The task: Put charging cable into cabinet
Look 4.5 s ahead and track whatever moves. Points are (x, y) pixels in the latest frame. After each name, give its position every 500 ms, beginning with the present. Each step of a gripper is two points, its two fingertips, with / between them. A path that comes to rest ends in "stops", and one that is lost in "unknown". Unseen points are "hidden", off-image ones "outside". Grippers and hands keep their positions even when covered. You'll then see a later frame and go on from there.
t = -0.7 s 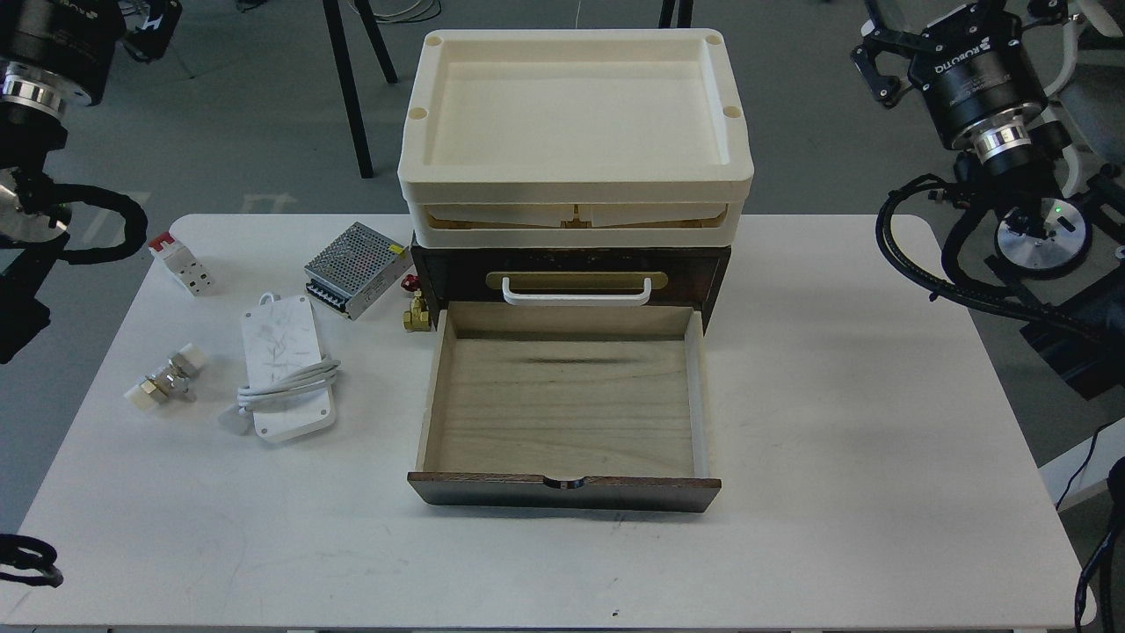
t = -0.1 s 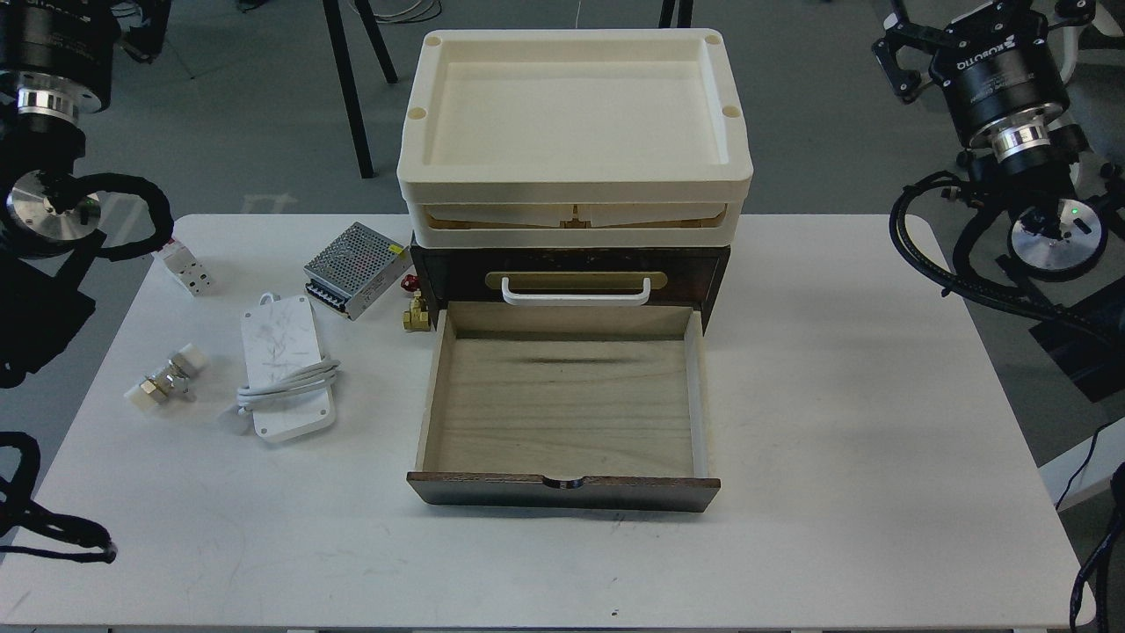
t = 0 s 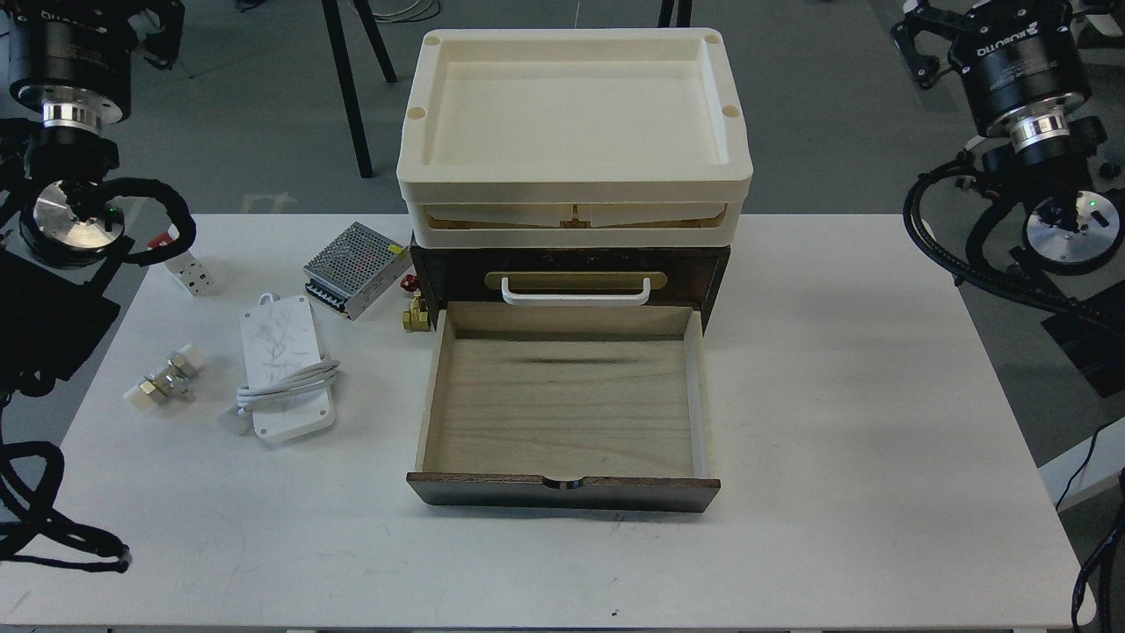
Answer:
white power strip with coiled cable: (287, 369) (287, 369) (287, 369) (287, 368) (287, 368) (271, 361) (293, 351) (437, 399) (488, 404) (497, 389)
robot's left gripper: outside outside (318, 344)/(275, 294) (312, 385)/(275, 343) (292, 389)/(275, 368) (289, 366)/(289, 366) (252, 334)/(252, 333) (426, 381)/(426, 379) (481, 384)/(480, 383) (501, 384)/(494, 368)
robot's right gripper: outside outside outside/(979, 12) outside/(985, 15) outside/(986, 19) outside/(1000, 19) outside/(1006, 19) outside/(1023, 34) outside/(1030, 47) outside/(1027, 46)

